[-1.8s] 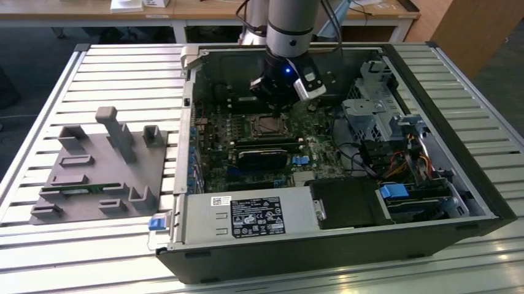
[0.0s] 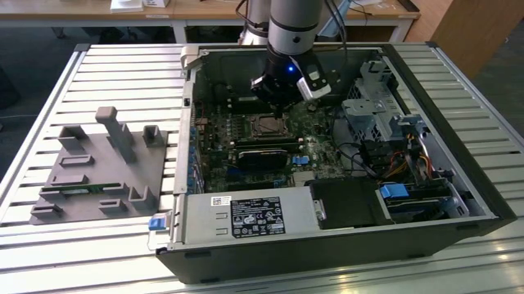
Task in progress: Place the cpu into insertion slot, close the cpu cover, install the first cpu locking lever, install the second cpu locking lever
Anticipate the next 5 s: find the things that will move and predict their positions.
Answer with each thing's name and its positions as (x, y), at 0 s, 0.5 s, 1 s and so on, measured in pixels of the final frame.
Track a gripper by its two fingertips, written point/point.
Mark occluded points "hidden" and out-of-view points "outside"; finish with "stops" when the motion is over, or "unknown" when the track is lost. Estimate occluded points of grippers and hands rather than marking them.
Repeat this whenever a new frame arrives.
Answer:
gripper: (278, 120)/(277, 120) (278, 123)/(278, 123) (279, 126)/(279, 126) (279, 128)/(279, 128) (279, 129)/(279, 129) (280, 132)/(279, 132) (279, 134)/(279, 134) (275, 134)/(275, 134) (270, 135)/(270, 135) (266, 136)/(265, 136) (265, 137)/(265, 137)

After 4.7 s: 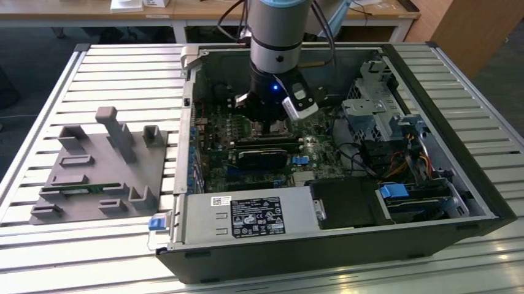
gripper: (265, 136)/(265, 136) (265, 137)/(264, 137) (265, 139)/(264, 139) (261, 139)/(261, 139) (260, 141)/(260, 141) (260, 143)/(260, 143) (260, 144)/(260, 144) (257, 144)/(257, 144) stops

